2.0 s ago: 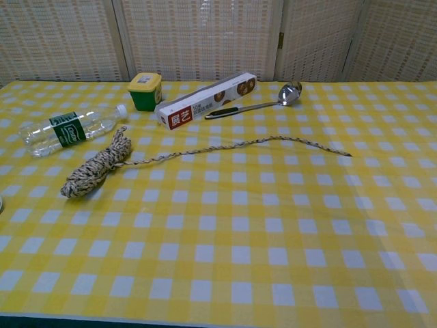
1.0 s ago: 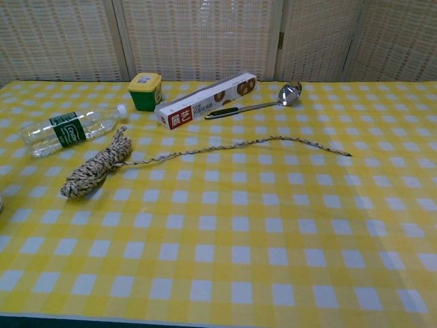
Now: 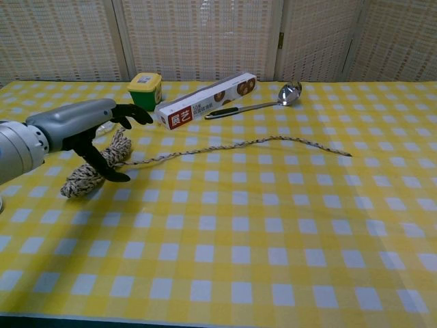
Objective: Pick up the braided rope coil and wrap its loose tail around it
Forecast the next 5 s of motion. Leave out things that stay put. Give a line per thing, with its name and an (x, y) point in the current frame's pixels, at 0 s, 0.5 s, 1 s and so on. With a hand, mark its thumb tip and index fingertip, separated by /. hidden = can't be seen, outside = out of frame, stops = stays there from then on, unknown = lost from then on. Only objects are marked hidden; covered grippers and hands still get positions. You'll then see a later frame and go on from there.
braided rope coil: (101, 166) (101, 166) (100, 164) (102, 164) (106, 163) (119, 155) (135, 145) (135, 152) (126, 143) (120, 149) (120, 149)
left robot hand: (129, 179)/(152, 122) (112, 188)/(128, 141) (82, 186)/(94, 150) (90, 182)/(97, 159) (97, 179)/(101, 158) (106, 167)/(112, 148) (113, 161)/(127, 136) (103, 171)/(125, 141) (103, 160)/(118, 134) (97, 165)/(111, 140) (97, 165)/(111, 140)
right robot hand: outside outside outside outside outside outside outside (423, 129)/(399, 81) (361, 139)/(333, 116) (315, 146)/(297, 133) (296, 153)/(283, 145)

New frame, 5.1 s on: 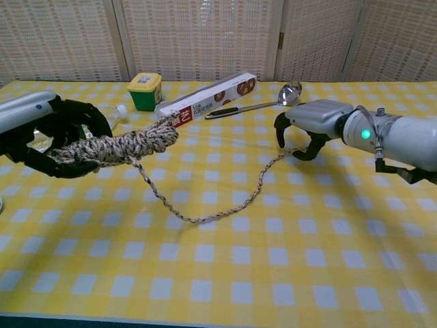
braided rope coil: (121, 148) (123, 148) (123, 152) (122, 153) (121, 155) (119, 156) (117, 151) (149, 115) (197, 126) (206, 129) (182, 96)
left robot hand: (97, 165)/(111, 139) (99, 165)/(113, 140) (100, 169)/(113, 144) (99, 171)/(113, 146) (97, 173)/(111, 147) (96, 174)/(110, 149) (96, 168)/(109, 143) (123, 133)/(138, 105) (172, 140)/(187, 114) (190, 140)/(197, 119) (175, 103)/(172, 90)
right robot hand: (294, 154)/(282, 147) (294, 154)/(285, 148) (298, 149)/(290, 143) (298, 150)/(291, 145) (299, 151)/(294, 147) (299, 152)/(296, 149) (298, 149)/(296, 146) (282, 117)/(281, 112) (245, 59)/(246, 54) (230, 28)/(232, 23) (242, 60)/(243, 54)

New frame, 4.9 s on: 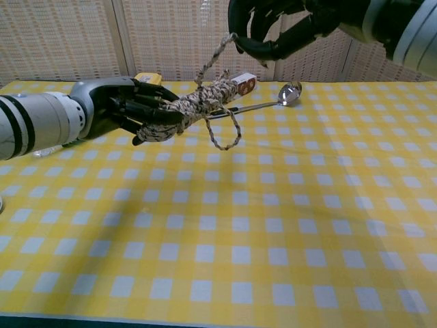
braided rope coil: (190, 109) (149, 44) (113, 3) (108, 2) (150, 40) (184, 87) (186, 127) (154, 80) (109, 14) (102, 9) (104, 12)
left robot hand: (183, 118)/(181, 102) (141, 46)/(137, 45) (99, 1)/(102, 0) outside (135, 42)/(146, 25) (157, 105)/(172, 74) (169, 140)/(178, 115) (143, 90)/(143, 70) (101, 10)/(108, 1) (96, 2)/(101, 0) (98, 4)/(102, 0)
right robot hand: (237, 41)/(238, 35) (264, 135)/(262, 129) (276, 154)/(274, 149) (259, 126)/(257, 120) (228, 54)/(230, 48) (207, 23)/(209, 17) (180, 28)/(182, 22) (216, 83)/(214, 77) (238, 122)/(236, 116) (246, 114)/(237, 86) (256, 105)/(235, 44)

